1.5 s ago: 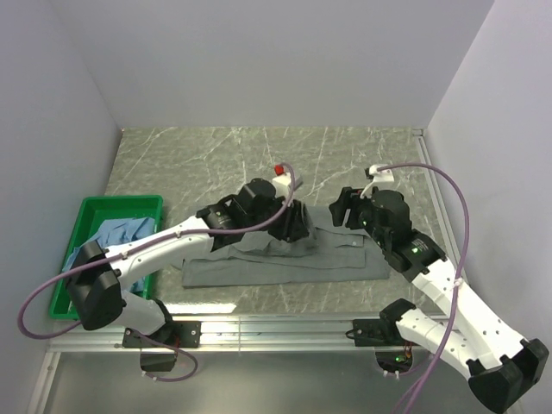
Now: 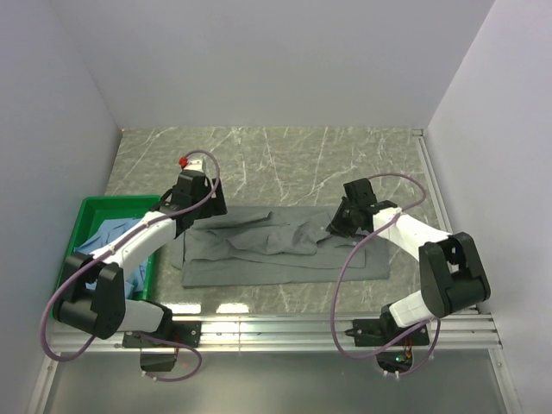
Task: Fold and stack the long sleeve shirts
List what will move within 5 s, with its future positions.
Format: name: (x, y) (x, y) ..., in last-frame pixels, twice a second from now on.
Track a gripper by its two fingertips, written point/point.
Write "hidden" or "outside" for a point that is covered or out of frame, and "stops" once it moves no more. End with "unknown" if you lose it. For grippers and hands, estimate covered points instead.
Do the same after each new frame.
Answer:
robot's left gripper: (199, 209)/(224, 206) (196, 209)/(221, 204) (194, 211)/(218, 206) (194, 213)/(219, 208) (205, 210)/(222, 205) (211, 203)/(221, 199) (206, 197)/(222, 190) (214, 202)/(235, 200) (210, 213)/(232, 211) (204, 213)/(227, 210) (198, 214)/(220, 210)
robot's right gripper: (328, 229)/(330, 231) (334, 222)/(334, 222) (331, 239)/(331, 239) (324, 262)/(324, 262) (306, 264)/(306, 264) (281, 271)/(281, 271) (268, 258)/(268, 258) (321, 197)/(321, 197) (344, 235)/(351, 238) (358, 226)/(372, 234) (366, 227)/(376, 239)

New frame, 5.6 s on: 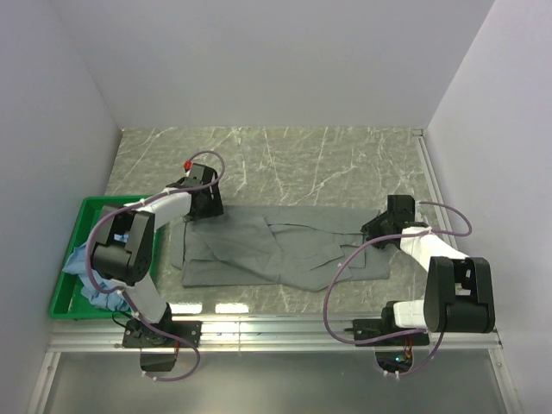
robot's left gripper: (196, 218)/(217, 214) (197, 217)/(217, 212) (198, 215)/(222, 209) (193, 198)/(220, 192) (193, 213)/(220, 209) (192, 213)/(219, 210) (192, 214)/(219, 211) (219, 209)/(237, 209) (248, 231)/(259, 232) (248, 233)/(264, 234) (218, 208)/(241, 205)
robot's right gripper: (363, 230)/(368, 238) (373, 233)/(373, 233) (360, 214)/(373, 222) (332, 243)/(346, 245) (328, 256)/(344, 257) (328, 256)/(332, 256) (307, 241)/(307, 241) (260, 244)/(260, 244) (254, 257)/(254, 257) (265, 234)/(265, 234) (308, 217)/(308, 217)

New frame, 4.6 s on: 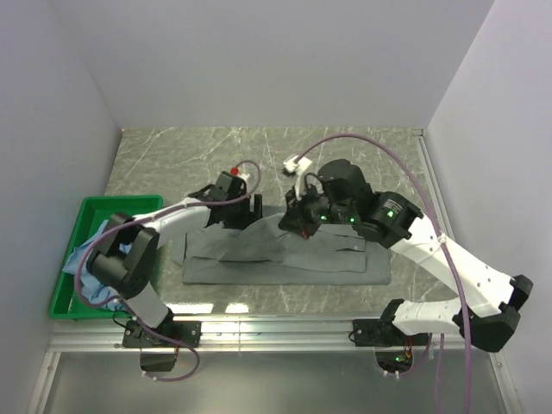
robot's left gripper: (243, 227)/(263, 227) (218, 213)/(239, 211) (212, 225)/(235, 222) (195, 206)/(220, 200) (208, 217)/(230, 212) (239, 234)/(260, 228) (252, 251)/(269, 240) (259, 253)/(268, 244) (265, 249)/(265, 249) (262, 245)/(262, 245) (261, 249)/(261, 249)
robot's right gripper: (279, 224)/(279, 224) (316, 214)/(316, 214) (339, 203)/(339, 203) (344, 215)/(344, 215) (350, 218)/(350, 218) (347, 215)/(347, 215) (346, 214)/(346, 214) (344, 212)/(344, 212) (345, 212)/(345, 212) (353, 213)/(353, 213) (346, 220)/(358, 223)

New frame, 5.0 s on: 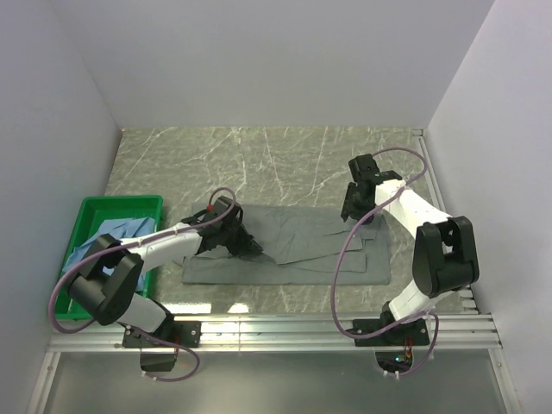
robot's left gripper: (261, 249)/(261, 249) (246, 243)/(261, 232) (228, 227)/(234, 223) (208, 246)/(210, 243) (220, 214)/(230, 207) (227, 244)/(231, 241) (217, 242)/(225, 235) (223, 218)/(228, 213) (218, 230)/(221, 227) (217, 229)/(219, 226) (219, 208)/(226, 202)
robot's right gripper: (346, 220)/(358, 223) (322, 201)/(333, 203) (264, 246)/(272, 243) (278, 268)/(286, 264) (291, 222)/(301, 221) (312, 226)/(320, 231) (320, 221)/(328, 226) (264, 216)/(271, 218) (262, 227)/(268, 230) (256, 246)/(262, 247) (271, 247)/(280, 246)

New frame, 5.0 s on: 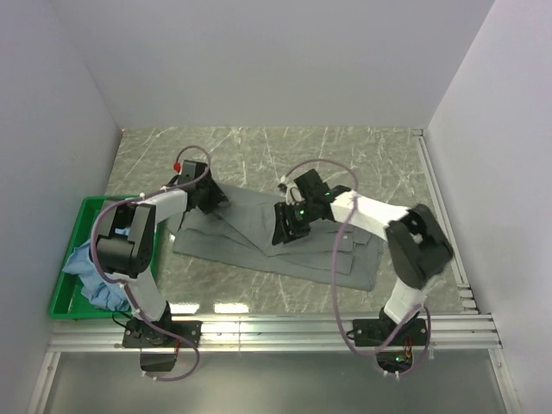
grey long sleeve shirt: (279, 236) (279, 236) (278, 235) (276, 230) (275, 228) (275, 228) (268, 224) stops
robot's left gripper: (218, 206)/(227, 199) (218, 200)/(240, 186) (223, 234)/(243, 224) (230, 192)/(253, 185) (216, 163)/(239, 152) (236, 209)/(257, 199) (237, 194)/(259, 187) (228, 170)/(252, 163) (213, 211)/(237, 203) (208, 237)/(232, 227) (208, 251)/(232, 241)
robot's right gripper: (273, 243)/(282, 242) (309, 236)/(326, 233) (315, 252)/(331, 250) (276, 276)/(289, 272) (281, 240)/(295, 236) (304, 256)/(316, 253) (279, 271)/(288, 269) (268, 245)/(279, 242) (280, 200)/(288, 203) (270, 201)/(276, 204) (286, 190)/(294, 193)

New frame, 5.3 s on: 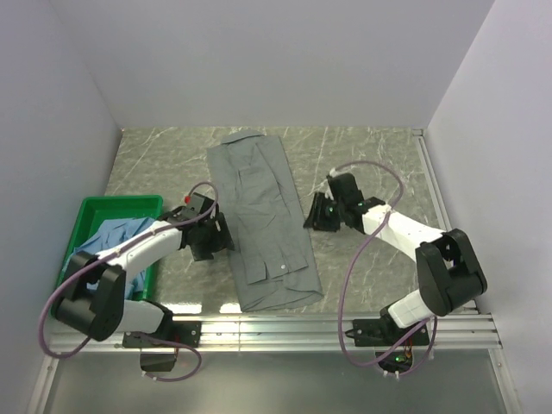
grey long sleeve shirt: (264, 223) (264, 223) (259, 208) (259, 207) (259, 207) (259, 207) (259, 207) (257, 208) (256, 220) (253, 209) (251, 197)
robot's left gripper: (213, 257)/(234, 248) (226, 250)/(234, 247) (225, 227)/(227, 227) (200, 238)/(223, 225) (206, 273)/(226, 261) (221, 282)/(239, 273) (229, 282)/(242, 275) (233, 278)/(233, 278) (227, 295)/(227, 295) (234, 250)/(234, 250) (224, 223)/(224, 223)
robot's right gripper: (304, 225)/(313, 227) (304, 242)/(309, 242) (298, 229)/(298, 229) (299, 226)/(314, 227) (305, 257)/(321, 259) (300, 270)/(313, 271) (297, 270)/(309, 271) (302, 267)/(302, 267) (304, 277)/(304, 277) (296, 241)/(296, 241) (282, 213)/(282, 213)

